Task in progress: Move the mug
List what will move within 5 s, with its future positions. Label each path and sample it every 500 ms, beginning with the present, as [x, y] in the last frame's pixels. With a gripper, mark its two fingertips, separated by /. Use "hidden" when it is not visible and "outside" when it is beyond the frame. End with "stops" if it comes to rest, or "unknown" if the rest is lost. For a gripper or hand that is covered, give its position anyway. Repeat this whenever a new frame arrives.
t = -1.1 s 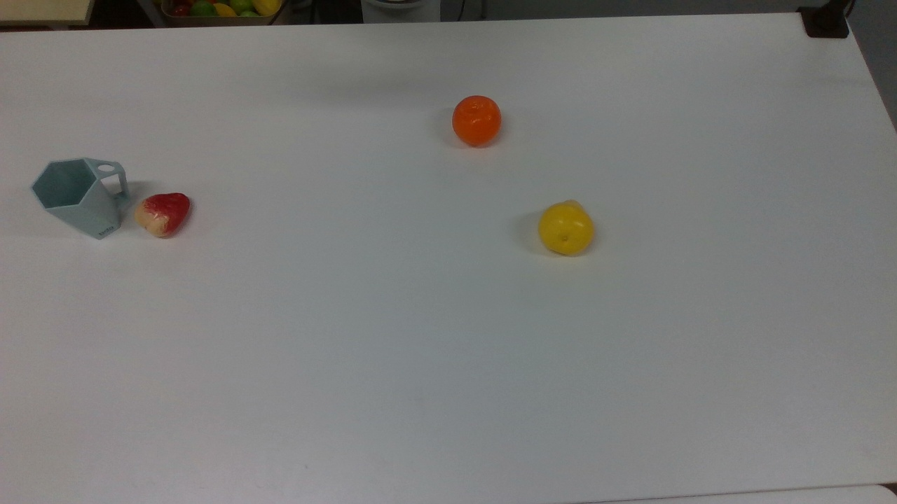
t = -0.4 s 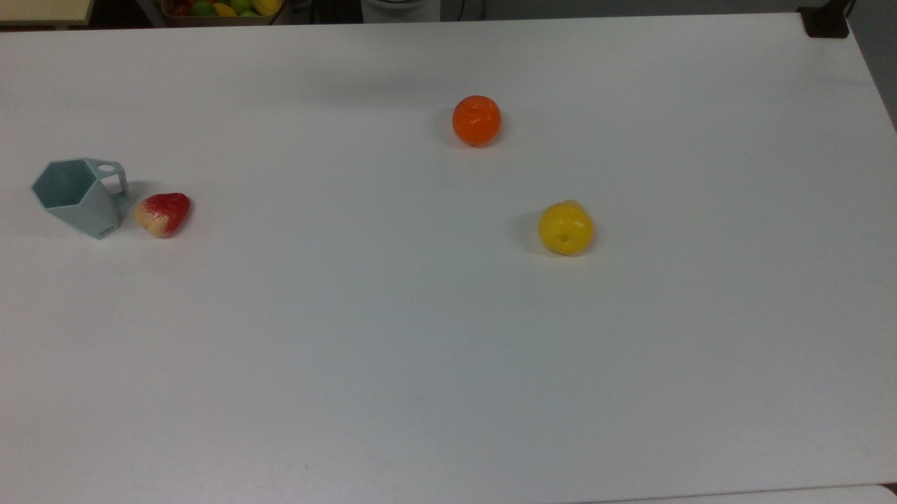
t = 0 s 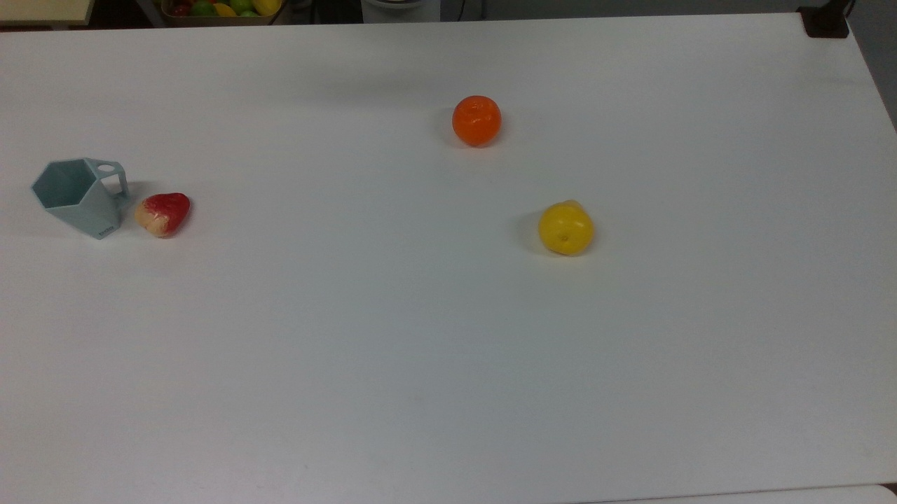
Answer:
gripper: outside outside outside outside [61, 12]/[100, 52] [80, 104]/[114, 144] [84, 133]/[116, 171] [99, 157]/[132, 192] [108, 175]/[130, 198] [112, 179]/[126, 194] [115, 182]/[125, 192]

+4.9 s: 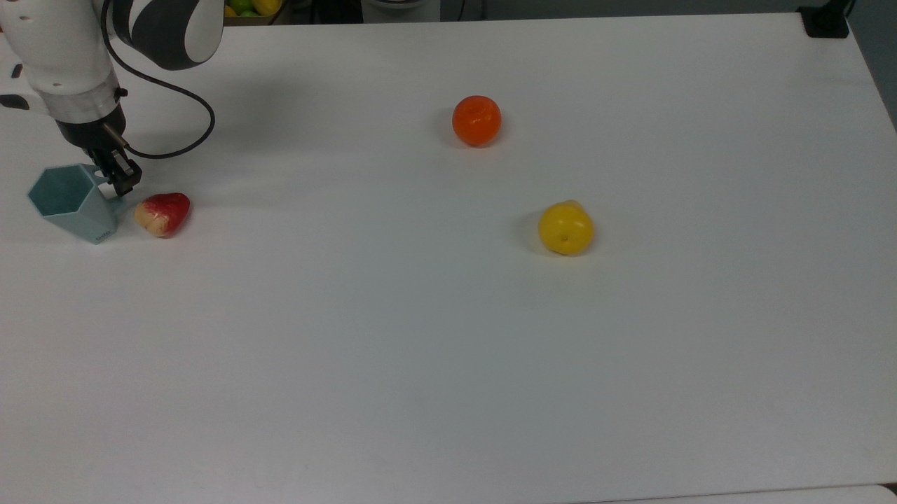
light blue hexagonal mug: [77, 202] [70, 199] [43, 176] [154, 171] [287, 164] [344, 174] [338, 182] stops
gripper: [115, 182]/[125, 192] [111, 181]/[121, 191] [81, 159]/[92, 170] [181, 143]/[196, 152] [325, 128]/[342, 133] [355, 147]/[371, 151] [348, 156]/[364, 160] [331, 150]/[376, 162] [270, 83]/[330, 104] outside/[257, 12] outside/[261, 12]

